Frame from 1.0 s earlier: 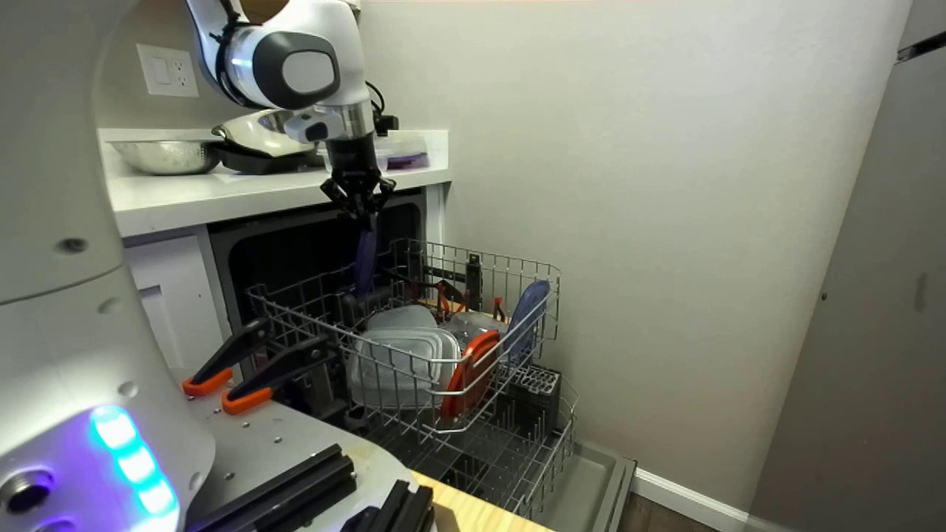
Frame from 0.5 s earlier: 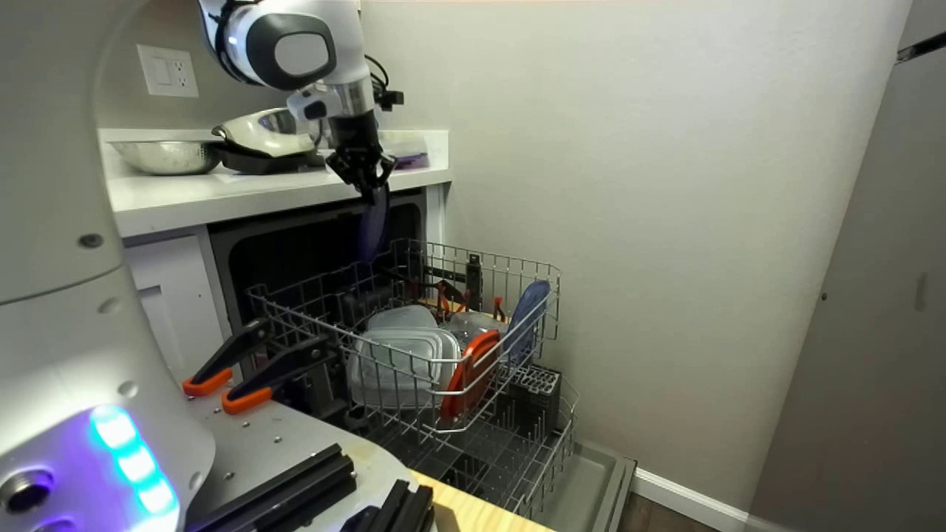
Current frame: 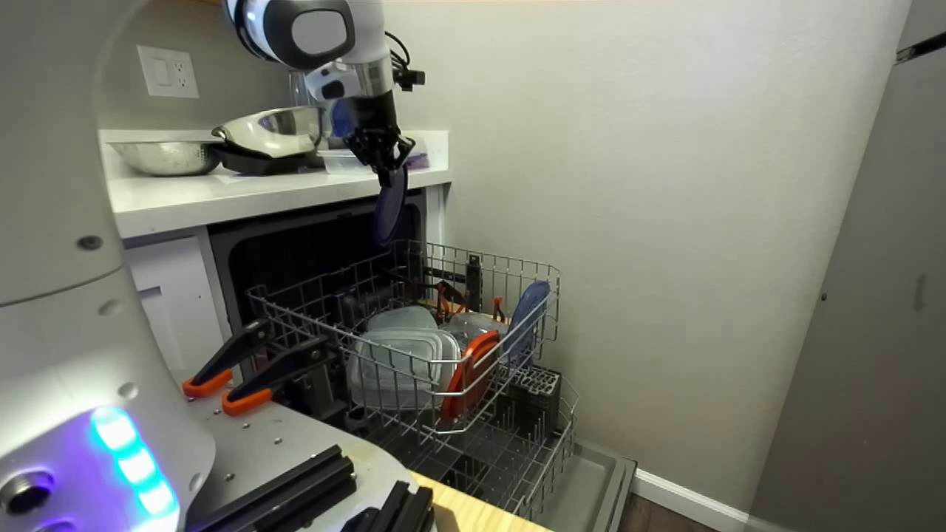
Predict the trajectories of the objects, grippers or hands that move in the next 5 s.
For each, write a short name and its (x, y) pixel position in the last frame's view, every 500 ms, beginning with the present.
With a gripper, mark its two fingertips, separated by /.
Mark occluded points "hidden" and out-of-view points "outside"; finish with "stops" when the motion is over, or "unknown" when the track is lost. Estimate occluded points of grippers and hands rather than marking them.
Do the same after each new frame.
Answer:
purple round lid: (390, 204) (390, 204) (414, 217) (440, 230) (448, 237) (438, 239) (425, 241) (412, 243) (425, 246) (434, 250) (427, 255)
gripper: (384, 184)/(389, 185) (384, 186)/(389, 186) (404, 199)/(409, 200) (441, 216)/(446, 216) (443, 216)/(447, 217) (433, 216)/(437, 217) (416, 217)/(420, 218) (405, 222)/(409, 223) (422, 228)/(425, 229) (433, 233)/(436, 234) (423, 234)/(426, 235)

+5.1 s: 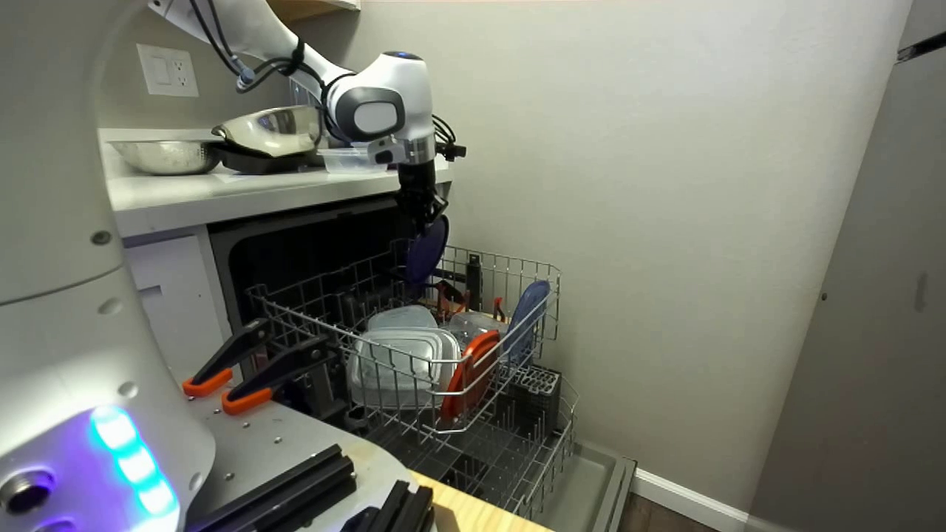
purple round lid: (426, 256) (422, 261) (420, 262) (423, 265) (432, 265) (436, 264) (433, 267) (430, 270) (427, 273) (421, 281) (414, 294)
gripper: (422, 235)/(426, 236) (417, 241)/(420, 243) (416, 241)/(419, 242) (412, 252)/(416, 254) (433, 250)/(436, 252) (428, 249)/(431, 251) (424, 256)/(427, 258) (423, 259)/(426, 260) (422, 259)/(425, 260) (415, 258)/(424, 260) (410, 252)/(433, 259)

